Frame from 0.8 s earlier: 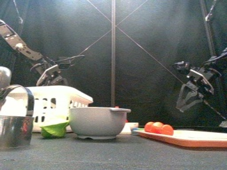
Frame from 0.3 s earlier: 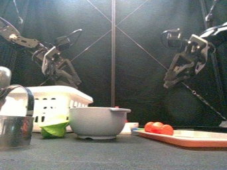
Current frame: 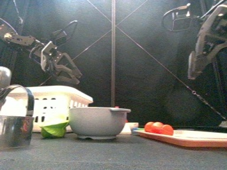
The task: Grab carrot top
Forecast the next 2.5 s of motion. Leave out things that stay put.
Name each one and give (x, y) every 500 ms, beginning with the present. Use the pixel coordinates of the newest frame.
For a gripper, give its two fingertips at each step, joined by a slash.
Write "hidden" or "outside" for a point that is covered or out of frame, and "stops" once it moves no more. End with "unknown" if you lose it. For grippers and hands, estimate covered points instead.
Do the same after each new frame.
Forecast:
left gripper: (81, 75)/(78, 83) (78, 75)/(76, 84) (77, 77)/(75, 85) stops
right gripper: (189, 78)/(193, 79) outside (226, 119)/(226, 115) (226, 121)/(226, 120) (226, 124)/(226, 124) (226, 125)/(226, 126)

